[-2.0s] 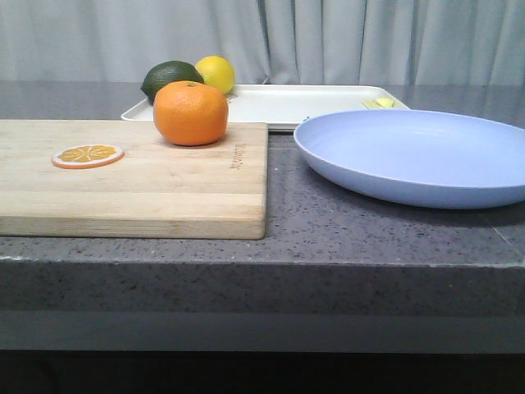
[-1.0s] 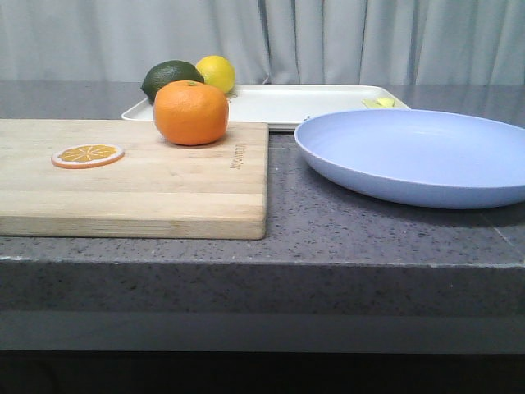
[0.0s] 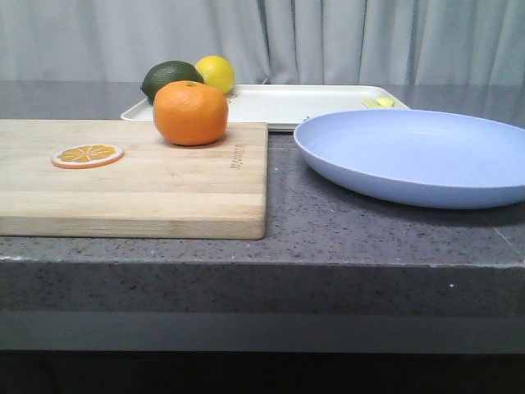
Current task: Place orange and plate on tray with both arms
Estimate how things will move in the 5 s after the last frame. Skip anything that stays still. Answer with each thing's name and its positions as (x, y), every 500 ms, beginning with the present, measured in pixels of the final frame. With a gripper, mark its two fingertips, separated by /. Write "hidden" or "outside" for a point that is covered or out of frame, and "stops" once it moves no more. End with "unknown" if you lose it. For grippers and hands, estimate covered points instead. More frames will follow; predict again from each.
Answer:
whole orange: (190, 113) (190, 113) (190, 113) (190, 113) (190, 113) (190, 113) (259, 71) (385, 104) (406, 130) stops
left black gripper: outside outside outside outside (157, 85)/(230, 103) (158, 110)/(226, 133) (223, 68)/(301, 90) (349, 102)/(431, 125) (367, 126)/(453, 151) outside outside

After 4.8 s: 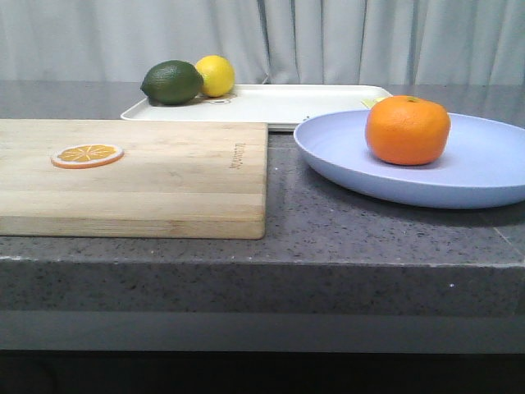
whole orange: (408, 130) (408, 130) (408, 130) (408, 130) (408, 130) (399, 130) (391, 123) (350, 76) (286, 47) (256, 57) (248, 72)
light blue plate: (426, 158) (426, 158) (426, 158) (426, 158) (426, 158) (418, 156) (413, 143) (373, 90) (308, 58) (283, 67) (282, 81)
right black gripper: outside outside outside outside (510, 156)/(523, 190) (517, 162)/(523, 193) (518, 150)/(523, 179) (465, 98)/(473, 117) (383, 69)/(388, 83) outside outside

